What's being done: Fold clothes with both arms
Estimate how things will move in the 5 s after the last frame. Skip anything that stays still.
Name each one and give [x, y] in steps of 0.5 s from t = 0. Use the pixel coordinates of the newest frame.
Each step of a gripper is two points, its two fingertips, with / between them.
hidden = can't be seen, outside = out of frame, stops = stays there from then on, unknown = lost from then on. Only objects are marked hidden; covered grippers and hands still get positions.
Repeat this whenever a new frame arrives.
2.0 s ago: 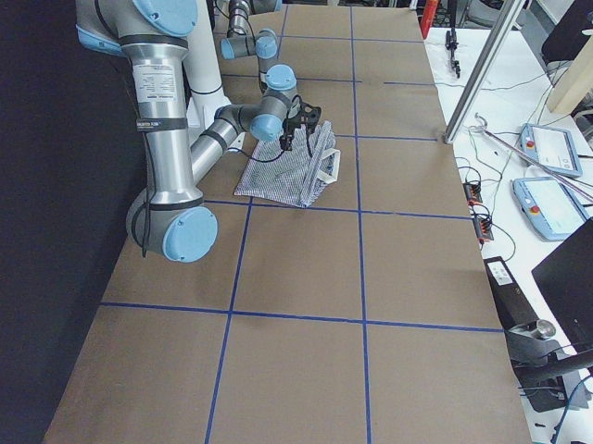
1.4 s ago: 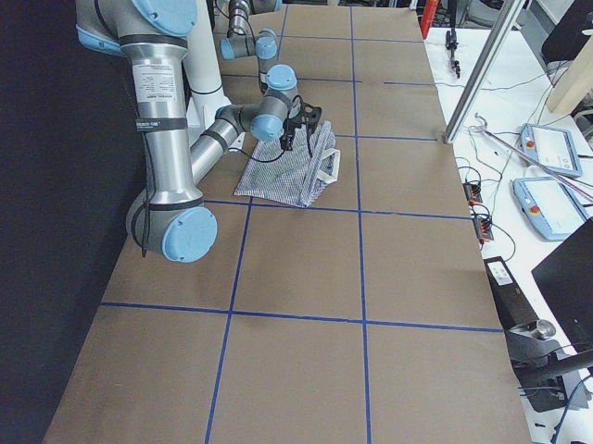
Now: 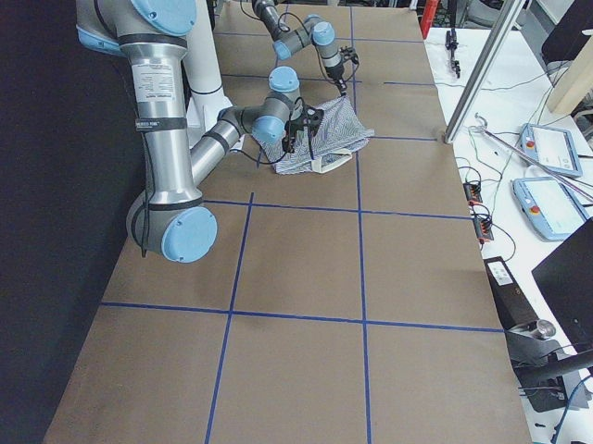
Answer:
striped shirt: [320, 137] [329, 135] [339, 133] stops
robot's left gripper: [342, 95]/[343, 95] [372, 102]/[372, 103] [387, 107]/[387, 107] [393, 93]/[398, 101] [380, 82]/[386, 92] [358, 70]/[361, 79] [349, 68]/[351, 77] stops
robot's right gripper: [301, 131]/[292, 151] [301, 131]/[292, 151] [301, 130]/[292, 150] [304, 129]/[296, 149] [311, 130]/[303, 148] [302, 127]/[298, 142] [292, 128]/[291, 140] [291, 134]/[291, 145] [289, 141]/[289, 151] [290, 150]/[291, 160] [294, 156]/[297, 166]

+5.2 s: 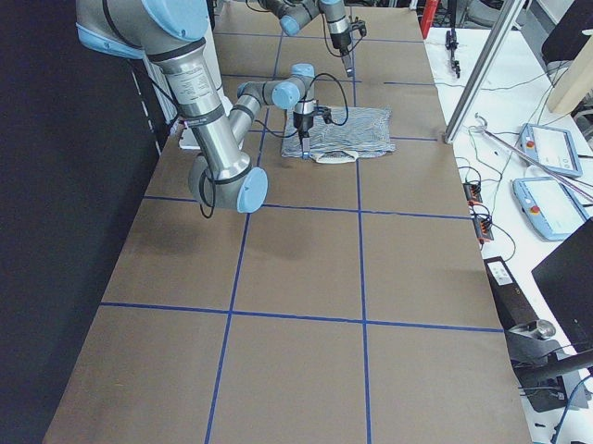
robot's right gripper: [300, 151]/[303, 161] [323, 138]/[327, 148] [328, 143]/[333, 152] [328, 146]/[333, 155] [335, 152]/[341, 161] [346, 160]/[353, 170] [362, 140]/[370, 151] [367, 134]/[374, 144] [364, 142]/[371, 152] [367, 154]/[375, 163] [379, 163]/[388, 173]

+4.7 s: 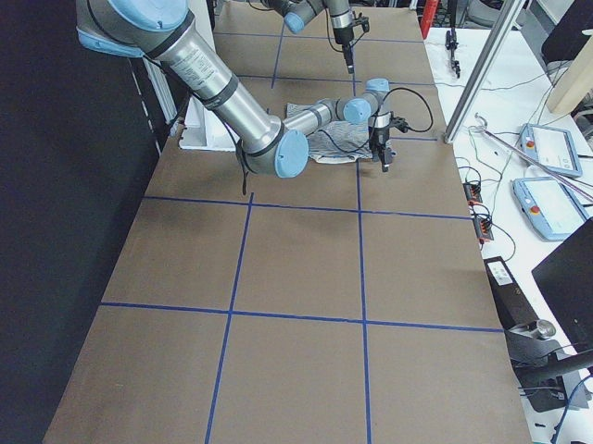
robot's left gripper: [350, 65]/[351, 74] [347, 65]/[349, 74] [315, 77]/[322, 84] [285, 94]/[294, 104] [286, 99]/[295, 109] [287, 100]/[296, 110] [289, 103]/[295, 109] [292, 107]/[293, 107] [292, 106]/[293, 108] [289, 101]/[297, 110] [289, 102]/[297, 111]
robot's right gripper: [374, 161]/[383, 171] [376, 154]/[385, 165] [360, 136]/[366, 150] [350, 129]/[354, 145] stops

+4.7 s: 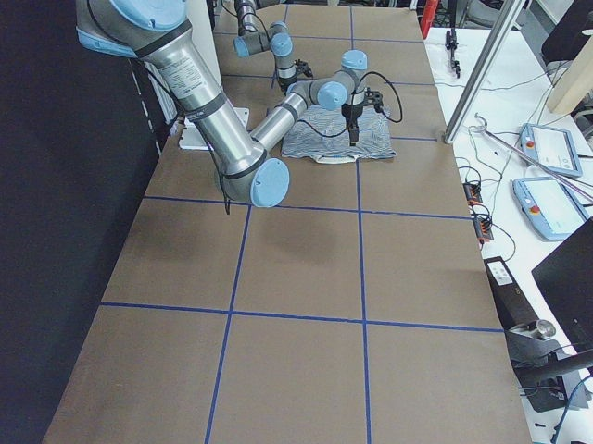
robot's right gripper: [348, 130]/[352, 145] [349, 130]/[352, 146] [349, 130]/[352, 146] [348, 130]/[352, 146] [347, 128]/[350, 144] [333, 122]/[330, 139] [318, 118]/[310, 134] [304, 125]/[291, 137] [301, 134]/[285, 143] [296, 138]/[280, 146] [294, 141]/[278, 148]

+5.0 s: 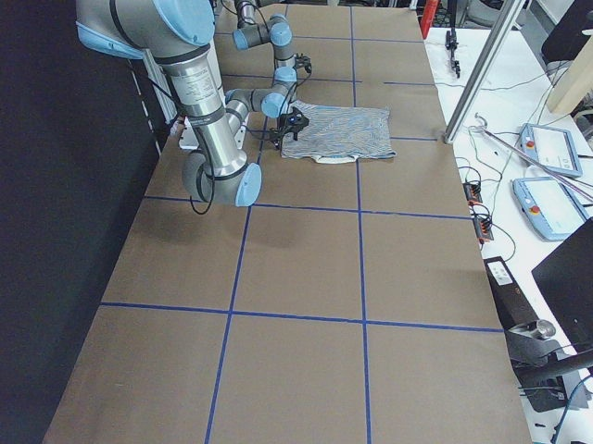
striped shirt: [339, 133] [340, 133] [340, 133] [339, 133] [331, 134] [324, 134] [327, 135] [330, 135] [337, 135] [344, 136] [345, 136]
robot's left gripper: [293, 103]/[293, 103] [293, 102]/[293, 103] [293, 103]/[293, 103] [293, 102]/[293, 102] [285, 98]/[285, 99] [267, 101]/[268, 102] [284, 97]/[284, 98] [296, 98]/[296, 98] [320, 95]/[320, 96] [362, 91]/[364, 93] [368, 84]/[377, 90]
robot's right gripper: [294, 141]/[278, 148] [295, 141]/[283, 147] [292, 142]/[291, 142] [293, 136]/[292, 137] [283, 135]/[282, 136] [275, 132]/[274, 133] [290, 130]/[289, 131] [303, 130]/[302, 130] [328, 126]/[328, 127] [368, 132]/[364, 136] [385, 132]/[375, 145]

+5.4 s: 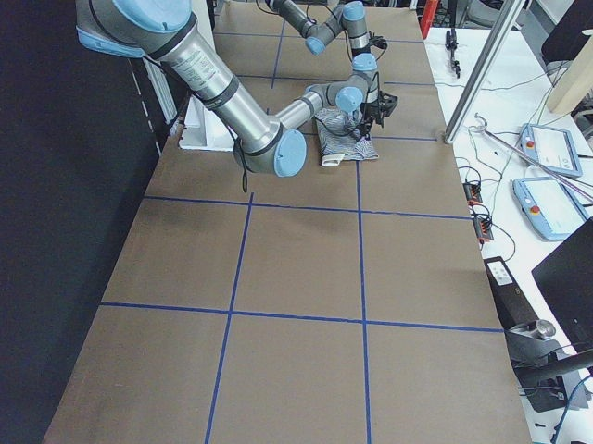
robot's left gripper: [363, 83]/[371, 89] [366, 73]/[373, 80] [367, 71]/[374, 77] [367, 70]/[374, 77] [367, 70]/[374, 77] [377, 51]/[382, 57] [388, 8]/[387, 19] outside outside outside outside
robot's right gripper: [380, 125]/[369, 140] [356, 123]/[353, 136] [354, 133]/[356, 145] [378, 147]/[383, 157] [398, 151]/[406, 162] [407, 141]/[416, 155] [400, 184]/[411, 205] [354, 257]/[365, 287] [327, 281]/[338, 314] [306, 295]/[312, 329] [311, 294]/[312, 328]

